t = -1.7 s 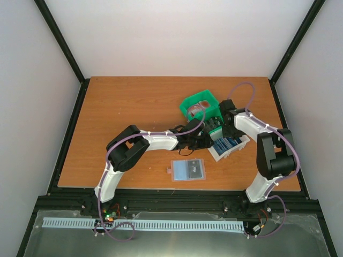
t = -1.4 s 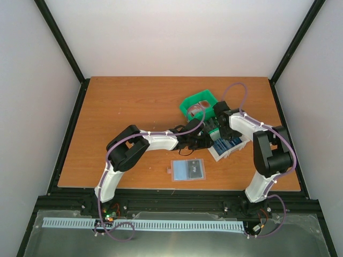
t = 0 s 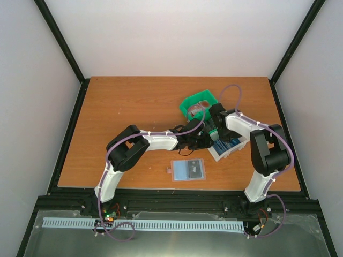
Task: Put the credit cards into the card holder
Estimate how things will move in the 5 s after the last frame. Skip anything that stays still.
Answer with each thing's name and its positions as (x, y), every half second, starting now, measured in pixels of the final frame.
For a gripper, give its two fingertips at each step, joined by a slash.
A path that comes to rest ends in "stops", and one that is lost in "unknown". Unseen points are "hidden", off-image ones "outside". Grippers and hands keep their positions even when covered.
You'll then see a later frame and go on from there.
blue credit card: hidden hidden hidden (228, 137) (216, 143) (202, 152) (194, 164) (193, 166) (191, 169) (189, 171) (188, 171)
robot's left gripper: (203, 146)/(212, 144) (203, 146)/(212, 144) (203, 146)/(212, 144) (203, 146)/(214, 145) (192, 146)/(206, 146) (177, 154)/(188, 154) (171, 168)/(179, 167) (169, 170)/(177, 169) stops
robot's right gripper: (230, 138)/(238, 135) (230, 139)/(235, 137) (234, 137)/(234, 137) (233, 128)/(233, 128) (227, 128)/(227, 128) (204, 149)/(204, 149) (194, 162)/(194, 162) (194, 163)/(194, 163) (192, 167)/(193, 167) (189, 169)/(190, 169) (188, 168)/(188, 168)

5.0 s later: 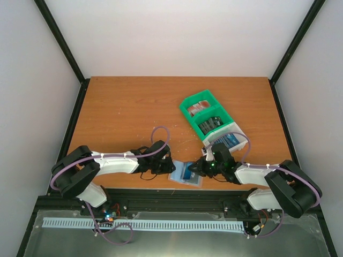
blue credit card: (188, 171) (184, 172) (184, 172) (182, 172) (179, 172) (178, 172) stops
robot's left gripper: (171, 169)/(175, 168) (170, 169)/(174, 169) (170, 169)/(174, 169) (170, 169)/(175, 169) (170, 169)/(175, 169) (169, 169)/(176, 168) (165, 157)/(180, 157) (161, 140)/(178, 140) (170, 131)/(184, 130) (178, 123)/(192, 125) (180, 123)/(193, 126)
robot's right gripper: (188, 168)/(188, 168) (184, 169)/(184, 170) (184, 168)/(188, 170) (187, 171)/(187, 172) (183, 171)/(183, 172) (186, 166)/(189, 167) (205, 146)/(215, 147) (224, 130)/(239, 130) (224, 139)/(236, 140) (224, 139)/(235, 140) (222, 140)/(232, 140)

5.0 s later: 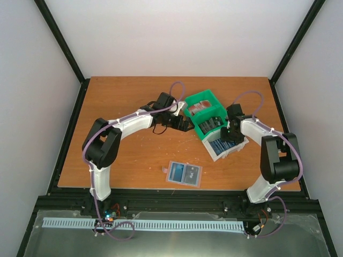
robot's left gripper: (180, 123)/(193, 127) (180, 124)/(194, 127) (180, 125)/(194, 127) (180, 125)/(194, 128) (180, 126)/(193, 128) (182, 122)/(196, 124) (184, 122)/(197, 124) (186, 126)/(201, 128) stops
robot's right gripper: (222, 140)/(232, 140) (224, 140)/(229, 141) (225, 141)/(227, 141) (228, 142)/(230, 142) (226, 141)/(231, 142) (226, 141)/(230, 142) (229, 140)/(232, 141) (226, 139)/(232, 141) (226, 139)/(231, 140) (227, 139)/(231, 139) (230, 138)/(234, 138)

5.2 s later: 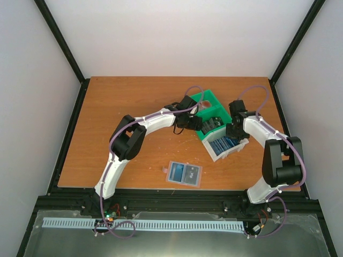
blue credit card: hidden hidden hidden (229, 138) hidden (206, 139) (201, 142) (200, 143) (194, 147) (185, 154) (176, 163)
robot's left gripper: (187, 125)/(200, 127) (187, 125)/(200, 127) (187, 125)/(200, 127) (186, 125)/(201, 127) (177, 117)/(194, 121) (179, 132)/(190, 133) (185, 145)/(192, 145) (188, 145)/(190, 145) (192, 148)/(193, 147) (191, 148)/(191, 148) (172, 167)/(172, 167)
robot's right gripper: (234, 136)/(237, 136) (234, 138)/(237, 138) (233, 139)/(234, 139) (238, 125)/(239, 125) (218, 132)/(218, 132) (205, 140)/(206, 140) (206, 139)/(206, 139) (204, 142)/(204, 142) (201, 143)/(201, 143) (200, 145)/(202, 147) (202, 163)/(208, 166)

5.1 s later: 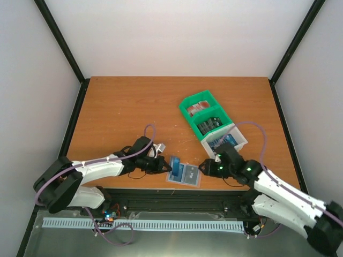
clear card holder: (184, 174) (184, 174) (184, 174) (183, 176) (183, 177) (182, 177) (181, 177) (181, 176) (176, 177) (173, 178) (170, 178)
blue credit card: (176, 172) (176, 172) (176, 173) (175, 176) (175, 178) (174, 178) (173, 178) (174, 177) (169, 177) (165, 178) (163, 178)
blue credit card: (175, 166) (178, 169) (180, 172) (182, 174) (183, 174) (184, 173) (185, 175) (187, 175) (182, 177) (178, 178) (175, 178)
robot's left gripper: (171, 169)/(171, 169) (175, 173)/(175, 173) (176, 175)/(176, 175) (177, 176)/(177, 176) (180, 176)/(181, 176) (181, 177)/(181, 177) (183, 180)/(184, 180) (187, 179)/(193, 176) (178, 181)/(188, 176) (174, 181)/(187, 176) (171, 181)/(179, 177)
robot's right gripper: (199, 167)/(207, 168) (196, 176)/(205, 175) (192, 176)/(202, 175) (193, 175)/(199, 174) (193, 175)/(200, 175) (193, 175)/(198, 175) (192, 175)/(197, 175) (193, 174)/(198, 175) (192, 175)/(198, 176) (191, 176)/(196, 177) (189, 176)/(194, 177)

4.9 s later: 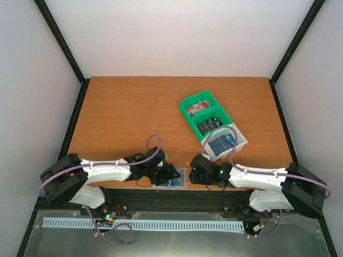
robot's left gripper: (170, 180)/(180, 176) (172, 180)/(181, 177) (167, 180)/(180, 177) (163, 177)/(174, 175) (163, 174)/(172, 174) (167, 176)/(174, 176) (164, 172)/(171, 172) (161, 181)/(164, 181) (163, 181)/(165, 180) stops
robot's right gripper: (189, 176)/(195, 177) (188, 176)/(193, 177) (185, 176)/(190, 176) (184, 176)/(189, 176) (181, 177)/(185, 177) (179, 176)/(182, 176) (176, 166)/(181, 166) (165, 164)/(171, 163) (169, 170)/(175, 168) (165, 168)/(174, 165) (167, 170)/(176, 168)

